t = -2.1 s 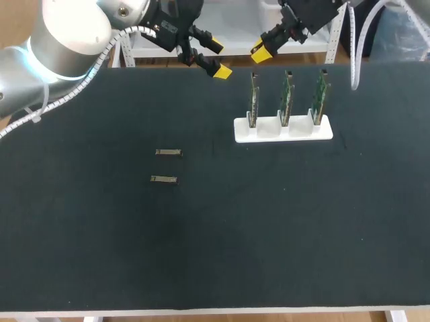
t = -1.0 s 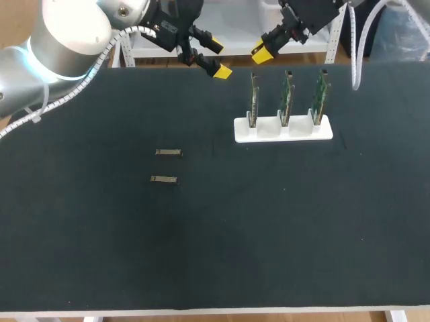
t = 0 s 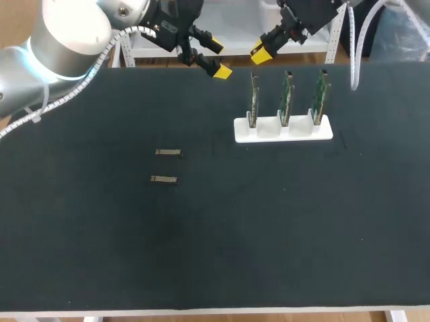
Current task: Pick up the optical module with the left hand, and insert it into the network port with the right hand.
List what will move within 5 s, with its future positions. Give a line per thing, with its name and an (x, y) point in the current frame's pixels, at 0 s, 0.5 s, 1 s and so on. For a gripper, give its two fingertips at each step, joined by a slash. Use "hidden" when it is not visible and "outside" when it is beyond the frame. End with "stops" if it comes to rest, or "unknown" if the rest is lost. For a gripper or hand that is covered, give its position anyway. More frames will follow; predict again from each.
robot's right gripper: (254, 59)/(253, 56) (254, 59)/(253, 56) (253, 59)/(252, 56) (253, 59)/(252, 56) (256, 55)/(254, 52) (258, 54)/(257, 51) (259, 51)/(257, 48) (255, 55)/(253, 52) (252, 58)/(251, 55) stops

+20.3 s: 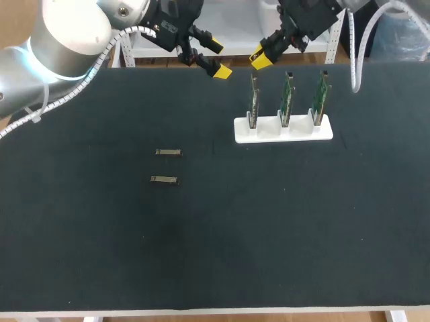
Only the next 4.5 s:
robot's right gripper: (254, 64)/(253, 61) (254, 65)/(252, 61) (255, 69)/(252, 58) (257, 68)/(250, 47) (267, 65)/(257, 44) (275, 56)/(264, 35) (267, 47)/(264, 41) (260, 45)/(260, 45) (257, 49)/(256, 49) (253, 52)/(253, 52)

